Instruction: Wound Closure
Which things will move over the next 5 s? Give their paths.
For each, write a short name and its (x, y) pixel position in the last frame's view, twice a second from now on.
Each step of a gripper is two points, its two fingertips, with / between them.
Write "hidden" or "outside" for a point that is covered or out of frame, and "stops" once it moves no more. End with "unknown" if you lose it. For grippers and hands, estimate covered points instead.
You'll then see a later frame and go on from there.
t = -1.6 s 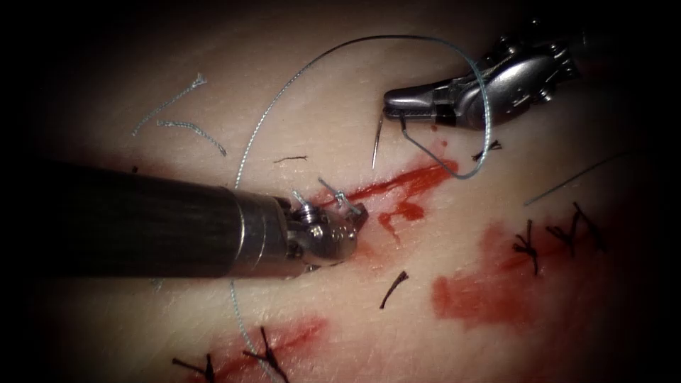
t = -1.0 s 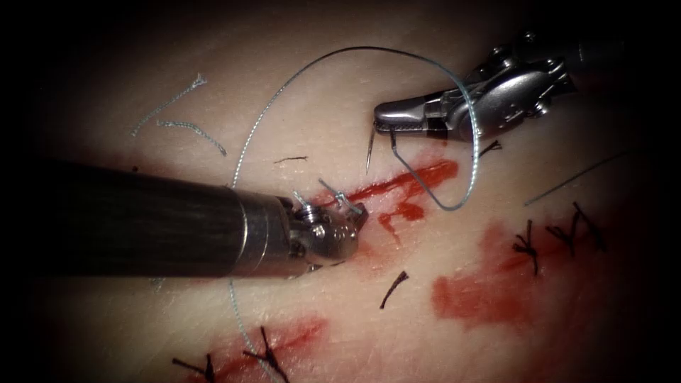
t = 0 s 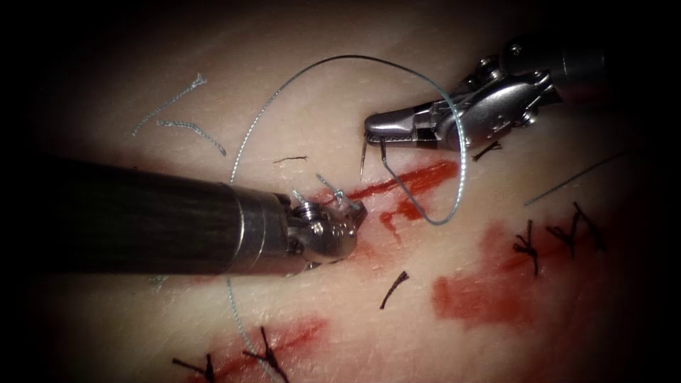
curved suture needle: (366, 147) (364, 155) (363, 161) (364, 165) (364, 164) (360, 147) (363, 150) (366, 154) (364, 157) (362, 157) (367, 153)
light blue suture thread: (316, 165) (314, 173) (313, 179) (308, 164) (304, 156) (302, 173) (305, 171) stops
right gripper: (365, 123)/(366, 138) (360, 135)/(362, 150) (358, 143)/(360, 159) (357, 135)/(360, 150) (355, 130)/(358, 145) (351, 133)/(354, 149) (355, 133)/(358, 148) (358, 132)/(362, 148) stops

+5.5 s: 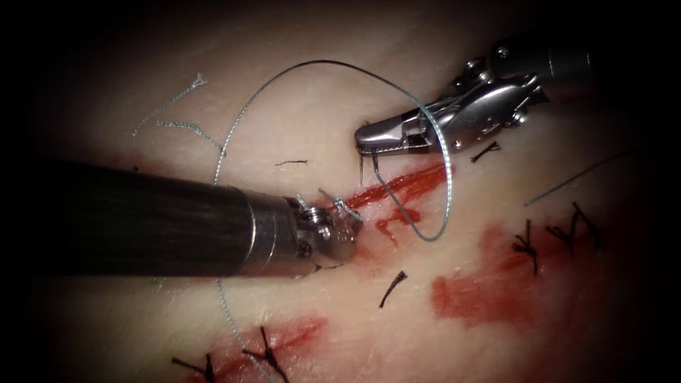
curved suture needle: (364, 152) (361, 162) (364, 168) (366, 173) (369, 181) (377, 198) (376, 186) (376, 188) (377, 190) (381, 192) (386, 196)
light blue suture thread: (304, 173) (303, 182) (302, 171) (303, 152) (304, 132) (300, 128) (298, 126) (296, 126) (294, 126) stops
left gripper: (355, 212)/(362, 222) (354, 211)/(361, 221) (354, 212)/(361, 222) (355, 214)/(361, 225) (355, 216)/(362, 227) (355, 226)/(361, 236) (366, 237)/(368, 249) (372, 235)/(373, 248) (379, 232)/(380, 247) (393, 225)/(389, 246) (406, 224)/(400, 244)
right gripper: (354, 135)/(358, 151) (351, 148)/(355, 164) (354, 141)/(359, 159) (358, 135)/(362, 151) (362, 134)/(366, 149) (366, 148)/(372, 163) (365, 132)/(370, 147) (364, 133)/(370, 147) (365, 134)/(370, 148) (370, 136)/(376, 149) (374, 140)/(381, 152)

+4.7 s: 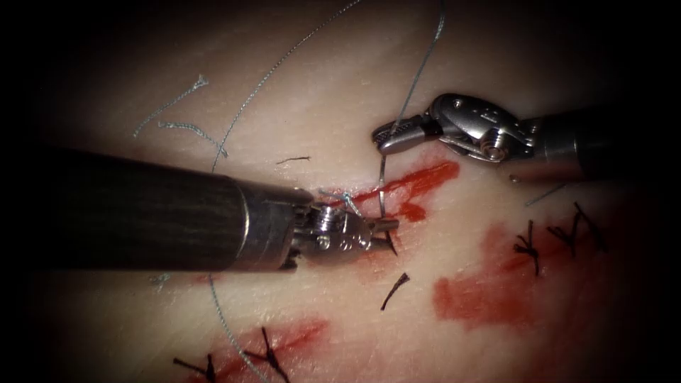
curved suture needle: (383, 193) (384, 193) (378, 187) (393, 199) (378, 130) hidden hidden hidden hidden hidden hidden
light blue suture thread: (292, 128) (281, 132) (234, 151) (220, 196) (253, 203) (321, 202) (345, 208) (363, 212) (401, 191) (408, 182) (406, 177)
left gripper: (398, 222)/(393, 246) (409, 225)/(404, 244) (412, 219)/(413, 233) (416, 158)/(415, 167) (379, 80)/(385, 91) outside outside outside outside outside outside
right gripper: (372, 136)/(379, 149) (376, 131)/(379, 151) (382, 84)/(371, 138) (376, 101)/(367, 144) (360, 227)/(364, 235) (428, 307)/(435, 315) (494, 355)/(503, 363) (547, 360)/(554, 369) (499, 289)/(504, 297) (457, 254)/(460, 263) (423, 233)/(424, 242)

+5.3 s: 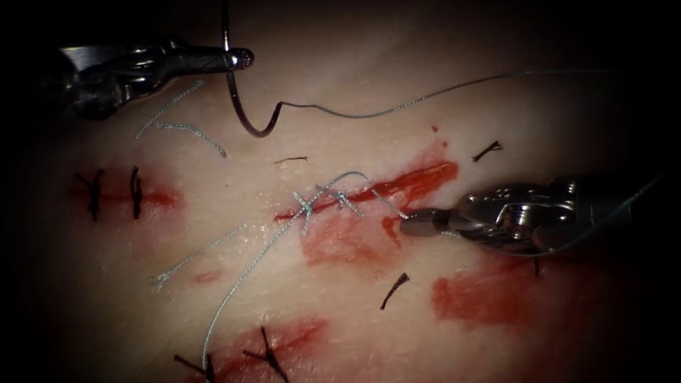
curved suture needle: (237, 85) (232, 79) (228, 73) (230, 74) (233, 76) (238, 79) (240, 81) stops
light blue suture thread: (404, 173) (401, 172) (397, 170) (397, 170) (394, 172) (382, 174) (378, 172) (378, 171) (382, 174) (389, 180) (400, 191)
left gripper: (252, 54)/(252, 63) (246, 50)/(246, 58) (240, 46)/(240, 53) (244, 47)/(244, 55) (248, 50)/(248, 58) (252, 54)/(252, 62) (255, 56)/(255, 64) (257, 58)/(257, 66) stops
right gripper: (402, 220)/(402, 230) outside outside outside (494, 126)/(483, 172) (431, 184)/(428, 220) (416, 188)/(413, 226) (416, 177)/(412, 220) (416, 176)/(412, 217) (441, 176)/(439, 213) (505, 180)/(504, 204)

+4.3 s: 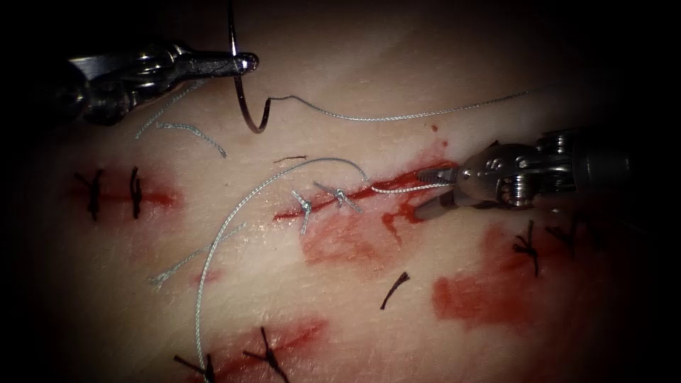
light blue suture thread: (385, 176) (396, 187) (406, 198) (418, 197) (432, 178) (445, 179) (458, 184) (462, 187) (460, 189) stops
right gripper: (416, 174)/(413, 216) (479, 178)/(478, 207) (543, 182)/(543, 199) (581, 184)/(582, 194) outside outside outside outside outside (503, 159)/(502, 187) (498, 167)/(497, 209)

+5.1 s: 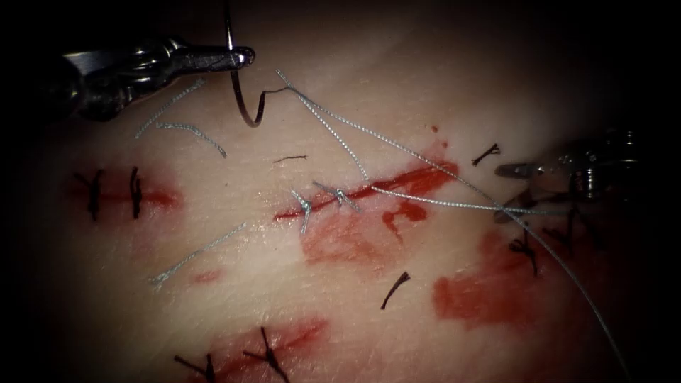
curved suture needle: (237, 76) (237, 76) (237, 76) (238, 77) (239, 78) (239, 78) (239, 78) (300, 96) (350, 121) (355, 151) (377, 155)
light blue suture thread: (458, 195) (458, 195) (458, 195) (458, 195) (458, 192) (471, 198) (480, 202) (487, 182) (491, 167) (491, 173) (497, 173)
left gripper: (253, 52)/(253, 61) (253, 52)/(253, 61) (253, 52)/(253, 61) (255, 53)/(255, 62) (256, 55)/(256, 64) (256, 55)/(256, 64) (256, 55)/(256, 64) (318, 117)/(316, 132) (369, 180)/(367, 199) (377, 209)/(373, 224) (399, 215)/(395, 231)
right gripper: (496, 170)/(495, 218) (512, 161)/(512, 208) (526, 154)/(527, 200) (515, 184)/(514, 221) (504, 198)/(505, 211) (551, 198)/(553, 207) (580, 199)/(582, 206) (550, 133)/(538, 152) (505, 88)/(487, 117) (444, 112)/(440, 143) (393, 102)/(391, 124)

